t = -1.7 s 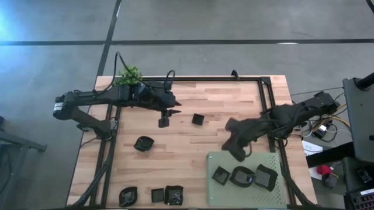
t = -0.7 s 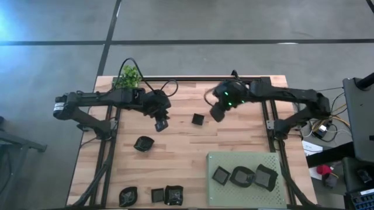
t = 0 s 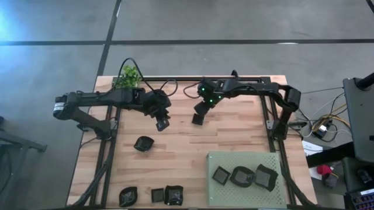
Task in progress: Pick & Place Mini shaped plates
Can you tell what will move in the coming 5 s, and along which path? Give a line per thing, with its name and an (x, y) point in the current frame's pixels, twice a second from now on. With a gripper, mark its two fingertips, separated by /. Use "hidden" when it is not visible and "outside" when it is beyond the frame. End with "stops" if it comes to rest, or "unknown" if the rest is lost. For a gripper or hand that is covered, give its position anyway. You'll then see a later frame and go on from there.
small black square dish: (198, 120) (198, 120) (198, 120) (197, 120) (197, 120) (197, 120) (196, 121) (198, 120) (207, 124) (221, 147) (225, 164)
robot's right gripper: (200, 109)/(202, 108) (201, 112)/(203, 111) (200, 114)/(201, 113) (198, 115)/(199, 114) (198, 117)/(199, 116) (197, 118)/(198, 117) (198, 119)/(198, 118) (198, 118)/(198, 118) (213, 115)/(213, 115) (231, 137)/(231, 137) (226, 164)/(226, 164)

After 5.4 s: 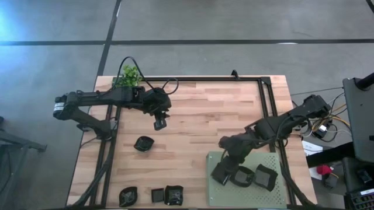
black leaf-shaped dish: (144, 143) (144, 143) (144, 143) (144, 143) (144, 143) (144, 143) (144, 143) (145, 143) (149, 143) (154, 143) (170, 127)
robot's left gripper: (168, 111)/(169, 116) (168, 111)/(169, 116) (168, 111)/(169, 116) (168, 111)/(169, 116) (164, 112)/(164, 117) (154, 123)/(154, 128) (147, 134)/(147, 139) (149, 135)/(149, 139) (149, 137)/(149, 140) (155, 136)/(155, 136) (172, 106)/(172, 106)
robot's right gripper: (225, 169)/(225, 169) (229, 174)/(229, 174) (226, 171)/(226, 170) (226, 172)/(227, 169) (230, 167)/(231, 165) (229, 129)/(230, 127) (234, 118)/(235, 116) (235, 117)/(235, 115) (235, 117)/(236, 115) (235, 115)/(235, 112) (229, 106)/(231, 104)

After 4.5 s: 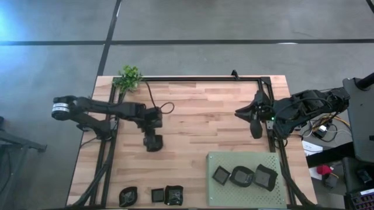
black leaf-shaped dish: (154, 143) (170, 127) (187, 111) (198, 101) (201, 101) (204, 101) (204, 102) (214, 107) (237, 135) (248, 152) (246, 163)
robot's left gripper: (155, 136)/(155, 136) (172, 106)/(172, 106) (185, 94)/(185, 94) (196, 92)/(196, 92) (197, 92)/(197, 92) (199, 93)/(199, 93) (199, 92)/(199, 93) (197, 87)/(199, 91) (191, 87)/(193, 91) (189, 88)/(190, 93) (188, 89)/(190, 93)
robot's right gripper: (235, 115)/(235, 112) (229, 106)/(231, 104) (218, 107)/(220, 105) (210, 106)/(213, 102) (210, 100)/(213, 97) (211, 98)/(211, 97) (211, 97)/(211, 97) (217, 96)/(217, 96) (236, 126)/(236, 125) (247, 145)/(247, 145) (243, 155)/(243, 155)

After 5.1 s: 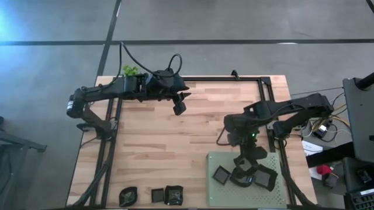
black leaf-shaped dish: (245, 165) (244, 169) (243, 172) (244, 172) (243, 173) (242, 176) stops
robot's left gripper: (188, 89)/(190, 93) (187, 89)/(189, 94) (187, 90)/(188, 94) (186, 90)/(188, 95) (186, 90)/(188, 94) (186, 90)/(188, 94) (170, 98)/(171, 103) (155, 107)/(157, 111) (142, 122)/(144, 126) (151, 148)/(150, 152) (164, 169)/(163, 173)
robot's right gripper: (243, 157)/(243, 157) (241, 163)/(241, 163) (239, 163)/(239, 163) (240, 164)/(240, 164) (240, 164)/(239, 163) (242, 167)/(240, 165) (236, 156)/(235, 156) (226, 133)/(226, 133) (218, 121)/(218, 121) stops

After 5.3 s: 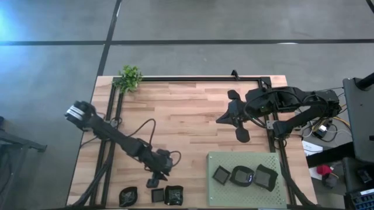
black wavy-edged square dish: (174, 195) (174, 195) (174, 195) (173, 197) (174, 187) (174, 159) (183, 131) (199, 111) (208, 106) stops
robot's left gripper: (168, 176)/(167, 180) (173, 183)/(172, 186) (172, 187)/(171, 191) (171, 189)/(171, 189) (171, 180)/(171, 180) (161, 152)/(161, 152) (176, 122)/(176, 122) (195, 104)/(195, 104) (201, 100)/(201, 100) stops
robot's right gripper: (217, 122)/(217, 122) (217, 122)/(217, 122) (217, 122)/(217, 122) (217, 122)/(217, 122) (217, 122)/(217, 122) (216, 122)/(216, 122) (216, 122)/(216, 122) (218, 104)/(218, 104) (219, 107)/(220, 104) (218, 104)/(220, 100) (218, 103)/(219, 101)

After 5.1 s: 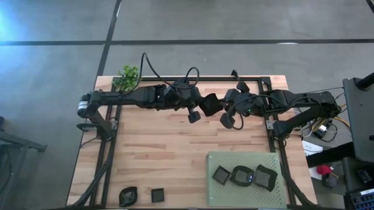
black wavy-edged square dish: (211, 105) (211, 106) (212, 108) (224, 121) (251, 152) (264, 168) (265, 178) stops
robot's left gripper: (203, 99)/(203, 99) (204, 100)/(204, 100) (204, 94)/(206, 100) (194, 90)/(196, 96) (186, 90)/(188, 96) (185, 92)/(187, 98) (186, 100)/(186, 107) (186, 100)/(186, 107) (186, 101)/(186, 108) (184, 103)/(184, 110) (168, 130)/(167, 137)
robot's right gripper: (218, 103)/(219, 101) (219, 102)/(219, 102) (219, 102)/(219, 102) (225, 111)/(225, 111) (252, 144)/(252, 144) (266, 159)/(266, 159) (269, 169)/(269, 169) (270, 172)/(270, 172) (270, 171)/(270, 170) (270, 172)/(271, 169) (254, 151)/(255, 148)

